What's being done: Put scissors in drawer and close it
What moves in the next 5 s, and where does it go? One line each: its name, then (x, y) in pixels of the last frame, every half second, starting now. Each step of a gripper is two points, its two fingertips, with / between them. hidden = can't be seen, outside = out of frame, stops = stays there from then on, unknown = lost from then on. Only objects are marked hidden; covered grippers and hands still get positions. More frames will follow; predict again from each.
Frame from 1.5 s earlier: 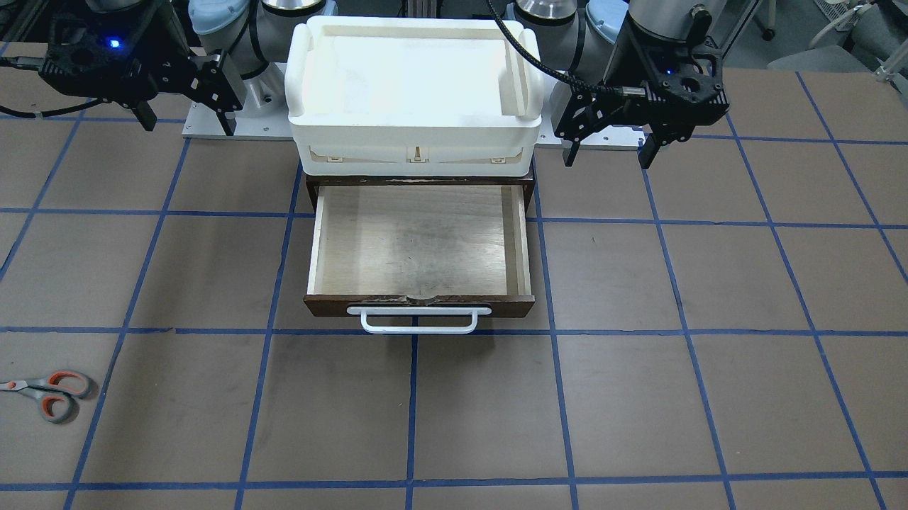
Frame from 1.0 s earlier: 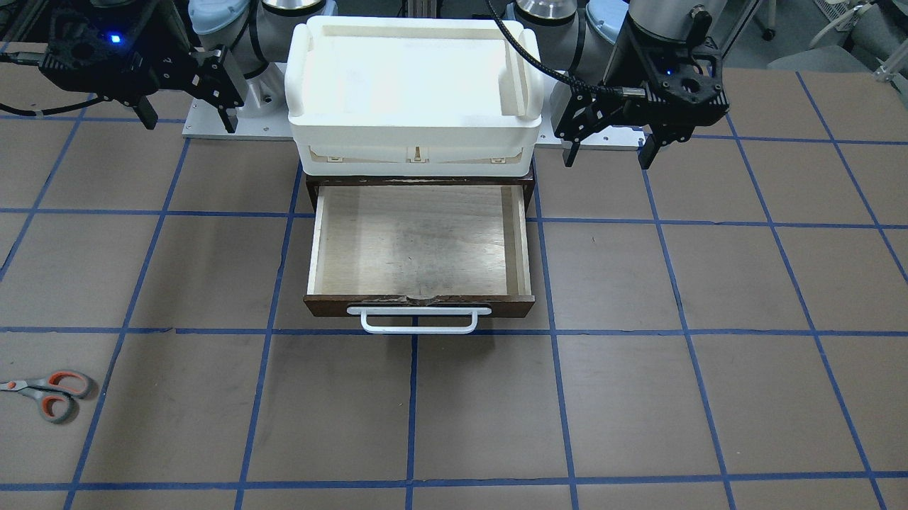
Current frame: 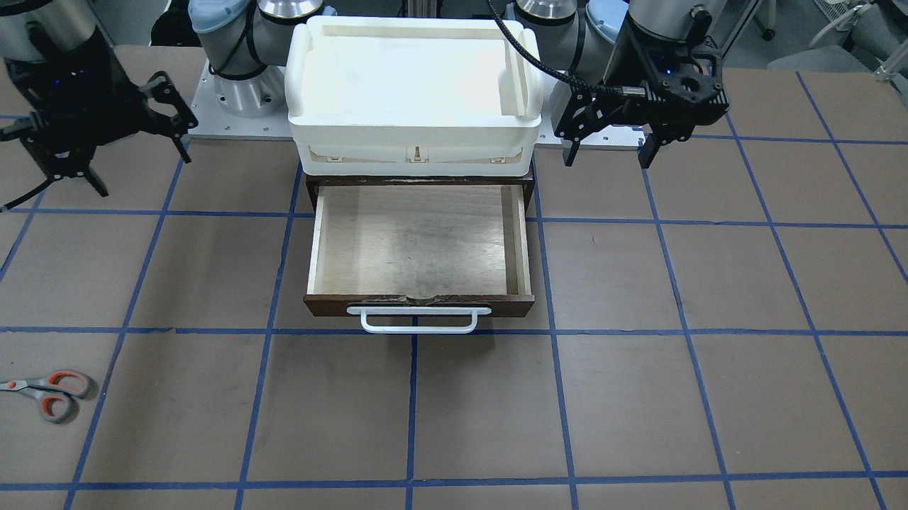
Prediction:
robot's right gripper: (186, 159)/(111, 189) (93, 209)/(22, 253) (30, 280)/outside (16, 320)/outside (13, 344)/outside (19, 357)/outside (22, 367)/outside (27, 371)/outside (28, 372)/outside (33, 371)/(5, 412) (29, 381)/(16, 402)

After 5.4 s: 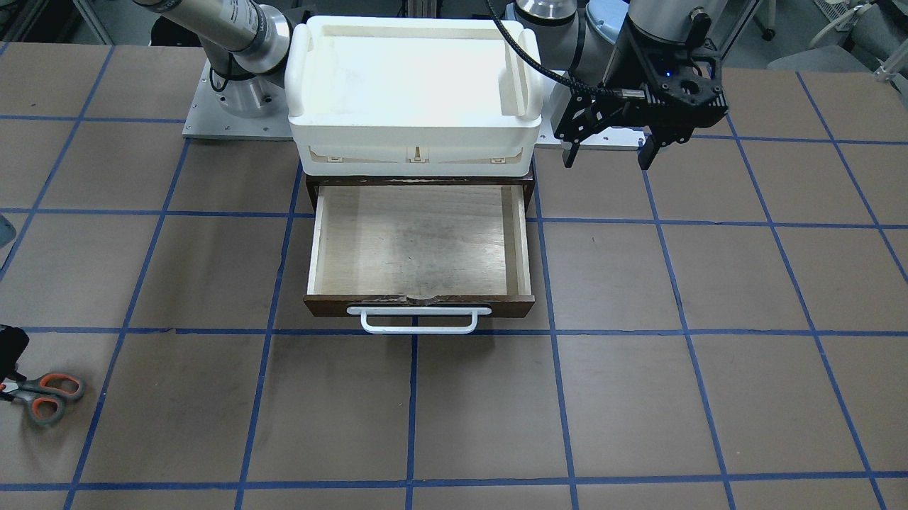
scissors with orange and grey handles: (17, 395) (2, 377) (57, 327) (121, 273) (209, 258) (298, 245) (339, 251) (380, 257) (401, 260) stops
robot's right gripper: (19, 382)/(8, 398) outside (28, 322)/(14, 341) (102, 264)/(88, 282) (200, 232)/(189, 249) (292, 232)/(285, 249) (354, 235)/(351, 251) (390, 244)/(389, 260) (394, 252)/(394, 268) stops

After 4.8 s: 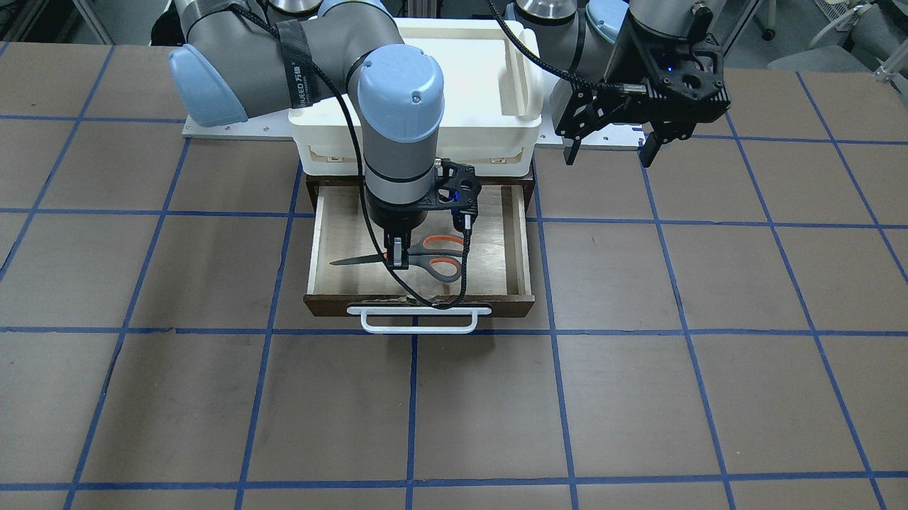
robot's left gripper: (641, 161)/(571, 160) (641, 161)/(571, 160) (644, 164)/(573, 163) (634, 176)/(564, 176) (570, 195)/(515, 220) (496, 224)/(452, 262) (502, 255)/(446, 280) (500, 320)/(436, 331) (488, 356)/(426, 360) (465, 350)/(407, 353) (462, 326)/(405, 329)
robot's right gripper: (397, 249)/(397, 264) (405, 243)/(405, 263) (404, 225)/(394, 276) (362, 236)/(319, 283) (302, 223)/(228, 247) (239, 203)/(163, 206) (227, 178)/(153, 177) stops

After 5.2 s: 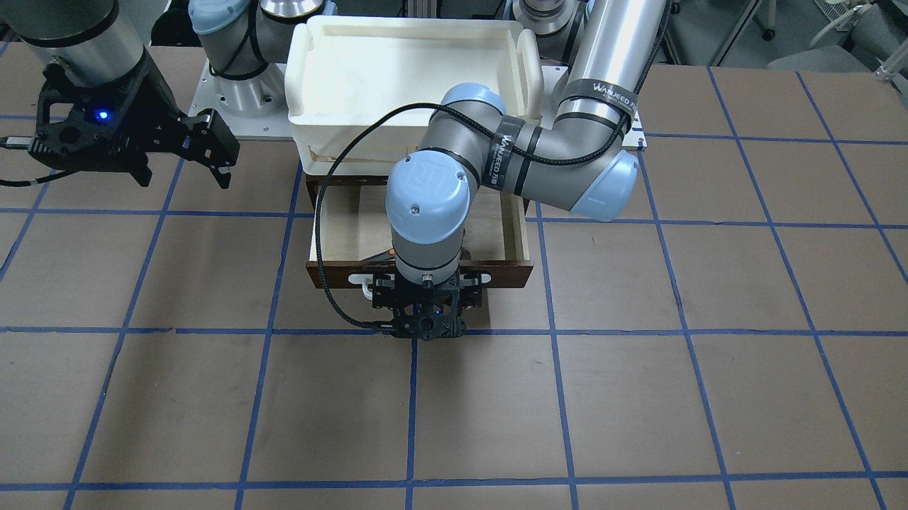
wooden drawer with white handle: (420, 231) (420, 214) (420, 196) stops
robot's left gripper: (459, 304)/(402, 306) (461, 261)/(407, 260) (468, 225)/(416, 223) (469, 232)/(415, 230) (480, 228)/(416, 226) (540, 145)/(475, 146) (603, 125)/(538, 126) (632, 136)/(564, 137) stops

